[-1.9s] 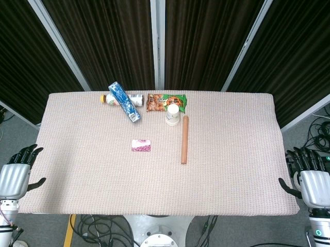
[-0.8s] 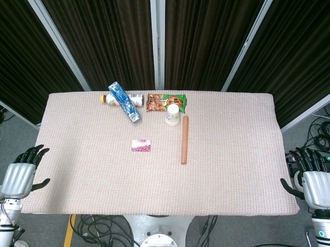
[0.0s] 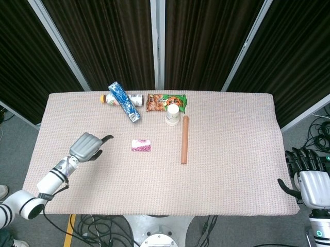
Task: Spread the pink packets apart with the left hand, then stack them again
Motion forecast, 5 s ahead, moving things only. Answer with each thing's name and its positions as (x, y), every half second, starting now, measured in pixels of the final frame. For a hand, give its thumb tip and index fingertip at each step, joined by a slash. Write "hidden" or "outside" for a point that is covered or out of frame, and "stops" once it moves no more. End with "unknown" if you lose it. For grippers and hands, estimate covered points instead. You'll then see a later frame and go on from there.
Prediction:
pink patterned packet: (141, 146) (141, 146) (141, 146) (141, 147) (142, 154) (142, 159) (142, 160) (142, 163) stops
pink patterned packet: hidden hidden hidden (141, 147) (142, 149) (142, 151) (142, 151) (141, 152) (141, 152) (141, 153) (134, 152)
left robot hand: (102, 150)/(113, 137) (121, 151)/(133, 140) (128, 152)/(139, 141) (131, 155)/(142, 145) (131, 162)/(143, 152) (131, 168)/(143, 158) (131, 166)/(142, 155) (129, 170)/(140, 160) (131, 170)/(141, 160) (138, 163)/(148, 150) (131, 163)/(141, 151)
right robot hand: (278, 179)/(286, 151) (279, 179)/(286, 151) (281, 179)/(288, 151) (282, 179)/(290, 152) (282, 180)/(290, 153) (283, 181)/(292, 153) (285, 181)/(294, 153) (285, 181)/(294, 153) (286, 182)/(295, 153) stops

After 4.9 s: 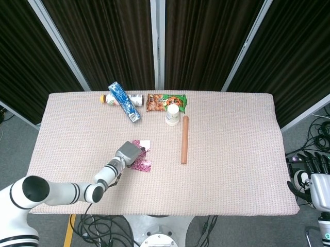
pink patterned packet: (137, 152) (124, 152) (119, 152) stops
pink patterned packet: (141, 146) (141, 146) (141, 146) (141, 146) (141, 146) (141, 146) (141, 146) (141, 146) (140, 152) (141, 161) (141, 164)
left robot hand: (134, 164)/(144, 151) (122, 162)/(131, 150) (122, 157)/(131, 143) (129, 155)/(136, 139) (136, 154)/(142, 137) (138, 153)/(143, 138) (139, 153)/(144, 140) (139, 154)/(143, 140) (138, 159)/(143, 146) (137, 168)/(143, 154) (138, 172)/(144, 158)

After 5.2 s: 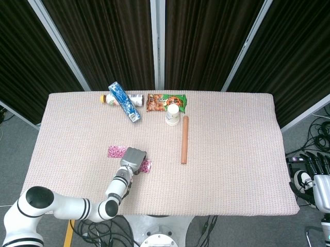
pink patterned packet: (118, 152) (118, 152) (118, 152) (118, 152) (118, 152) (118, 152) (117, 152) (117, 152) (120, 153) (135, 163) (141, 166)
left robot hand: (139, 172)/(145, 158) (139, 172)/(146, 157) (139, 173)/(147, 158) (139, 173)/(148, 158) (125, 163)/(131, 147) (114, 161)/(118, 146) (115, 160)/(119, 145) (115, 160)/(120, 146) (117, 161)/(121, 147) (131, 168)/(137, 153) (137, 172)/(146, 155)
right robot hand: (290, 182)/(300, 154) (291, 183)/(302, 155) (292, 184)/(303, 155) (293, 184)/(305, 155) (292, 183)/(303, 155) (290, 183)/(301, 154) (292, 183)/(303, 155) (292, 184)/(303, 155) (292, 184)/(304, 155) (294, 184)/(305, 156) (295, 185)/(307, 157)

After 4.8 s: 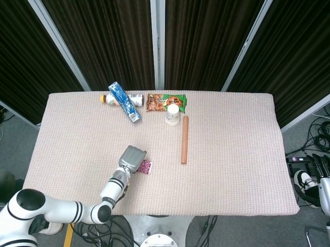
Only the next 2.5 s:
left robot hand: (136, 171)/(145, 155) (138, 172)/(147, 156) (139, 173)/(148, 155) (129, 165)/(136, 146) (95, 153)/(97, 133) (67, 155)/(66, 132)

